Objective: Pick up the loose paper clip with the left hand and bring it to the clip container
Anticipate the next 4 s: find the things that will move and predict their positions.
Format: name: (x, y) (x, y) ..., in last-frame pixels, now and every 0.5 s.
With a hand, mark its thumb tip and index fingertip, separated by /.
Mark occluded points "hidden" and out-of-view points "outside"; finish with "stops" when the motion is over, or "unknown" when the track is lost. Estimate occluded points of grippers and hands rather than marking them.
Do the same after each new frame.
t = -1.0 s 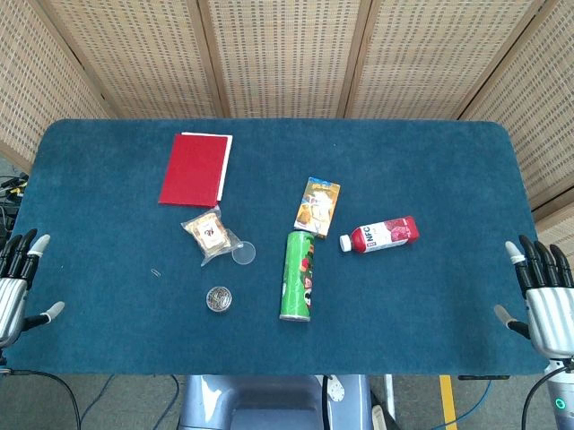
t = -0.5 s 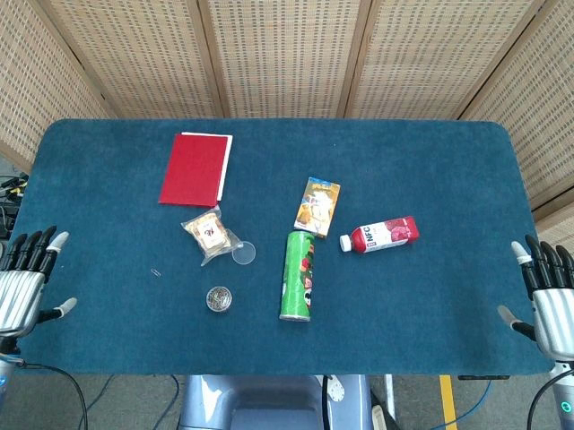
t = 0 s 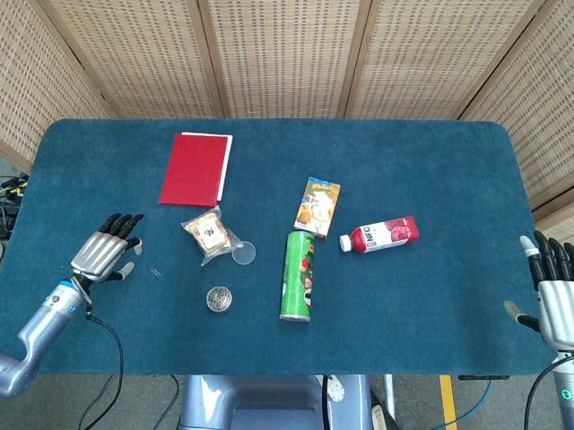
small metal paper clip: (156, 272) (156, 272) (156, 272) (156, 272) (156, 273) (163, 272) (194, 281) (208, 293) (213, 296)
left robot hand: (132, 264)/(138, 252) (150, 272)/(157, 262) (152, 276)/(159, 267) (153, 277)/(159, 269) (154, 277)/(157, 271) (161, 274)/(162, 270) (192, 282)/(194, 278) (206, 294)/(208, 290) (210, 297)/(213, 292)
right robot hand: (507, 303)/(523, 237) (509, 302)/(526, 236) (509, 302)/(528, 236) (510, 302)/(531, 236) (509, 302)/(531, 236) (509, 302)/(531, 236) (511, 303)/(534, 236) (513, 303)/(538, 236) (514, 303)/(540, 236)

